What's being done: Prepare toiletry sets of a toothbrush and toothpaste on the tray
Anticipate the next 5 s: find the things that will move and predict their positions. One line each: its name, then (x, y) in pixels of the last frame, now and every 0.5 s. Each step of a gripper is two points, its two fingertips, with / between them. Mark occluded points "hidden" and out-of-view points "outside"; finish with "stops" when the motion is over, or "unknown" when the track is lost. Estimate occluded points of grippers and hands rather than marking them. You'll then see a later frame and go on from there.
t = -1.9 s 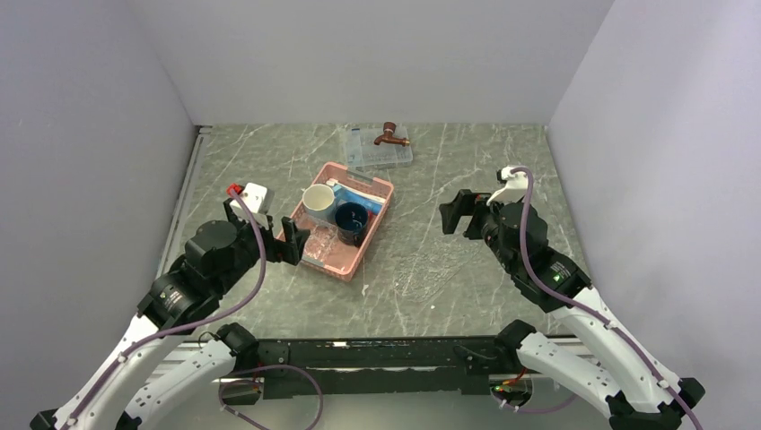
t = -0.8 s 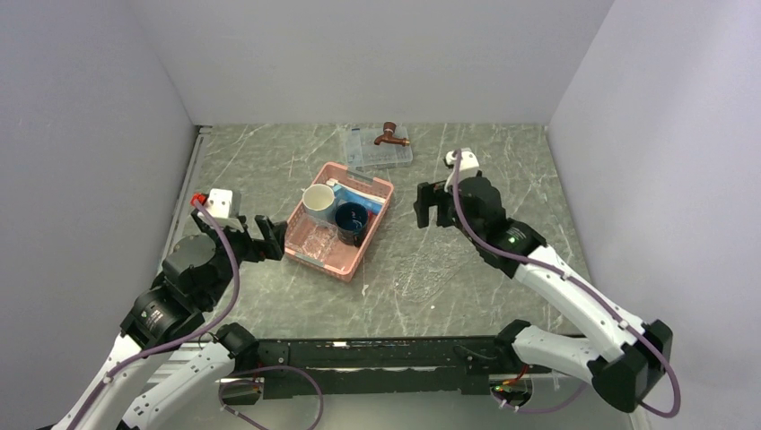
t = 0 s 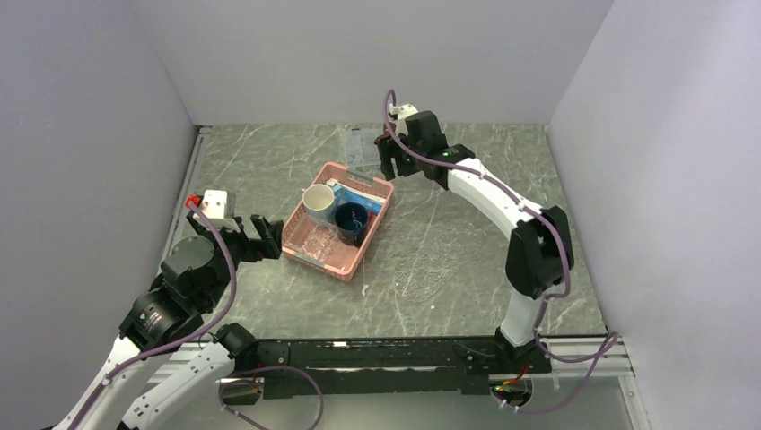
pink plastic basket: (339, 221) (339, 221) (339, 221) (339, 221) (337, 221) (335, 219) (336, 217) (354, 211) (373, 205) stops
pale blue mug with white interior: (320, 203) (320, 203) (320, 203) (320, 203) (318, 201) (323, 197) (333, 192) (354, 186) (376, 181) (381, 179) (382, 178)
dark blue mug: (351, 222) (351, 222) (351, 222) (351, 222) (348, 223) (344, 223) (344, 223) (359, 218) (375, 214) stops
blue toothpaste tube: (356, 197) (356, 197) (356, 197) (356, 197) (356, 198) (361, 202) (369, 205) (387, 205) (405, 204) stops
white toothbrushes: (359, 194) (359, 194) (359, 194) (359, 194) (358, 194) (366, 197) (376, 201) (395, 201) (413, 202) (419, 202) (420, 202)
red toothpaste tube: (369, 217) (369, 217) (369, 217) (369, 217) (367, 218) (365, 222) (365, 225) (380, 223) (395, 221) stops
clear toothbrush holder: (320, 241) (320, 241) (320, 241) (320, 241) (314, 239) (309, 232) (307, 223) (324, 212) (341, 202) (347, 197) (347, 196)
robot's right gripper: (381, 171)/(404, 162) (366, 179)/(382, 170) (354, 174)/(368, 164) (349, 180)/(358, 173) (355, 180)/(359, 177) (361, 185)/(365, 182) (381, 191)/(384, 190) (405, 194)/(408, 193) (424, 195)/(428, 194) (427, 196)/(430, 196) (421, 192)/(437, 194)

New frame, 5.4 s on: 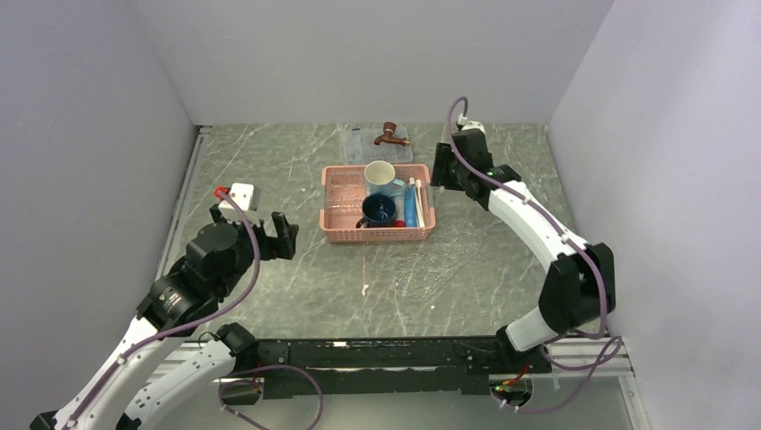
clear textured oval tray: (433, 271) (433, 271) (433, 271) (433, 271) (433, 271) (433, 271) (433, 271) (433, 271) (430, 272) (422, 274) (410, 276)
robot's left gripper: (258, 220)/(296, 226) (292, 250)/(324, 258) (305, 288)/(333, 290) stops
robot's right gripper: (434, 177)/(454, 179) (461, 207)/(482, 211) (457, 217)/(477, 222) (454, 215)/(474, 220) (454, 220)/(475, 226) (453, 236)/(475, 244) (441, 253)/(463, 262) (417, 277)/(440, 283) (409, 296)/(433, 300) (396, 286)/(419, 290) (382, 289)/(405, 291)

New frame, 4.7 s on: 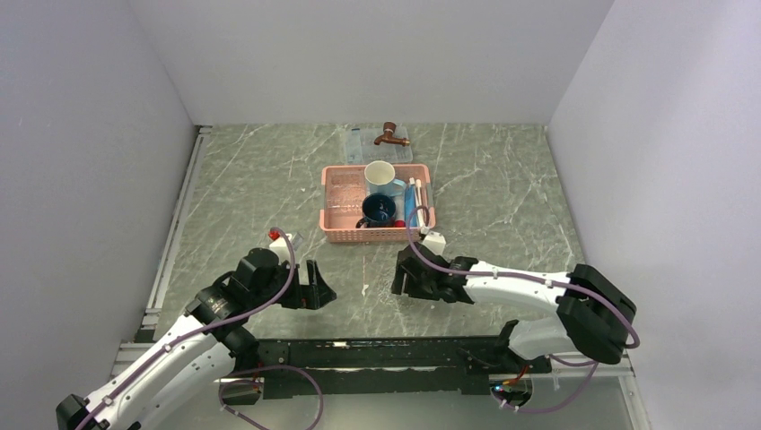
clear textured oval tray: (419, 274) (405, 277) (392, 279) (388, 281) (388, 282) (388, 282) (388, 282) (388, 280) (387, 280) (383, 287) (382, 291)
robot's left gripper: (308, 292)/(334, 295) (307, 291)/(334, 294) (292, 280)/(320, 281) (283, 280)/(313, 279) (297, 279)/(325, 279) (315, 279)/(343, 279) (323, 278)/(351, 277) (329, 282)/(355, 281) (330, 280)/(356, 279) (324, 286)/(350, 284) (322, 288)/(348, 286)
robot's right gripper: (393, 286)/(417, 290) (374, 289)/(397, 291) (341, 290)/(365, 292) (341, 288)/(365, 290) (399, 269)/(424, 272) (429, 271)/(453, 276) (427, 272)/(451, 276) (423, 270)/(446, 274) (422, 270)/(444, 273) (416, 283)/(440, 285) (417, 287)/(441, 290)

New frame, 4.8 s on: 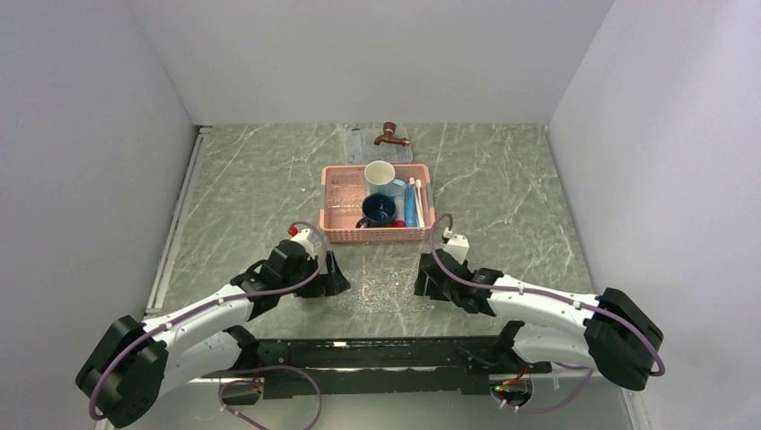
robot's left gripper: (322, 287)/(348, 286) (316, 289)/(344, 287) (302, 259)/(333, 260) (274, 253)/(308, 260) (267, 255)/(300, 264) (260, 255)/(293, 265) stops
robot's right gripper: (416, 284)/(439, 287) (422, 279)/(448, 282) (401, 240)/(429, 240) (370, 209)/(394, 207) (342, 195)/(362, 193) (332, 192)/(349, 190) (337, 193)/(351, 193) (342, 190)/(354, 190) (342, 193)/(350, 193) (343, 193)/(349, 193) (341, 184)/(346, 183)

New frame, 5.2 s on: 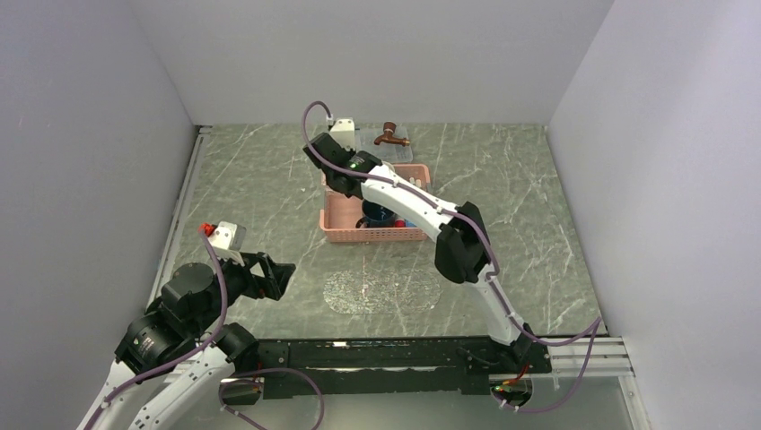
robot's right gripper: (339, 175)/(345, 175) (341, 171)/(347, 171) (356, 207)/(363, 207) (368, 258)/(374, 258) (379, 275)/(385, 275) (381, 283)/(387, 283) (380, 285)/(385, 285) stops

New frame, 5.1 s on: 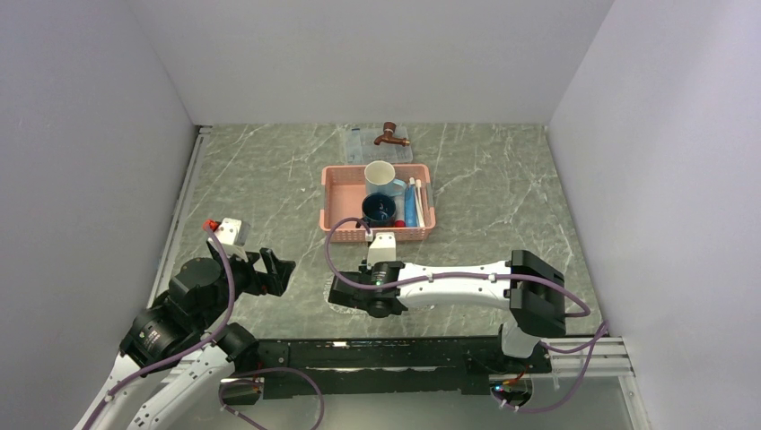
robot's right gripper: (377, 289)/(386, 289) (377, 291)/(387, 290) (374, 290)/(386, 289) (373, 285)/(387, 285) (364, 271)/(379, 269) (368, 226)/(383, 224) (359, 203)/(374, 201) (355, 202)/(369, 201) (356, 207)/(369, 206) stops

